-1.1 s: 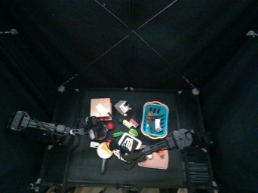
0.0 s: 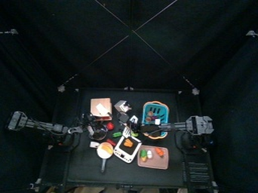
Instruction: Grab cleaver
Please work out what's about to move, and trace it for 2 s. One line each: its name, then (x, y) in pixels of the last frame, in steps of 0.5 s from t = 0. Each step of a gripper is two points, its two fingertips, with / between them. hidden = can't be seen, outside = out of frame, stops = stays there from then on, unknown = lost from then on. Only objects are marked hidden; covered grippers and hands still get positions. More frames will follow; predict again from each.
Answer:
white slotted spatula: (129, 128) (122, 120) (118, 118) stops
robot's left gripper: (101, 119)/(104, 125) (97, 112)/(102, 118) stops
robot's right gripper: (120, 132)/(125, 124) (112, 122)/(116, 115) (108, 120)/(113, 113) (108, 118)/(114, 111) (108, 118)/(113, 111)

